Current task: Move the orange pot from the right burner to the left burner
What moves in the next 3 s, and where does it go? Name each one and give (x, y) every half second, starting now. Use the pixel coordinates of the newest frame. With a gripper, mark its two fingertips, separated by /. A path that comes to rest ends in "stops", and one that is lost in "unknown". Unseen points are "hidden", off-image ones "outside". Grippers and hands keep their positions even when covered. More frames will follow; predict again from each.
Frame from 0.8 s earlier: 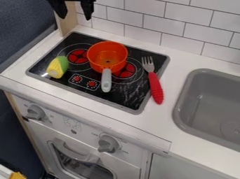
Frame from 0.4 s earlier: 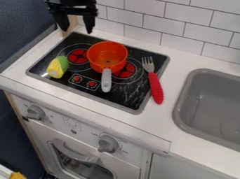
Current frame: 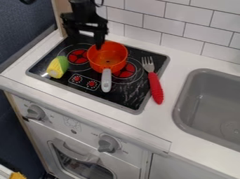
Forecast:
orange pot with gray handle: (107, 60) (107, 60) (111, 64) (109, 56) (101, 49) (92, 44) (83, 39)
black robot gripper: (75, 45)/(99, 49) (81, 56)/(102, 61) (89, 60)/(100, 64) (88, 53)/(94, 55) (80, 48)/(86, 49) (72, 45)/(77, 45) (63, 42)/(69, 40)

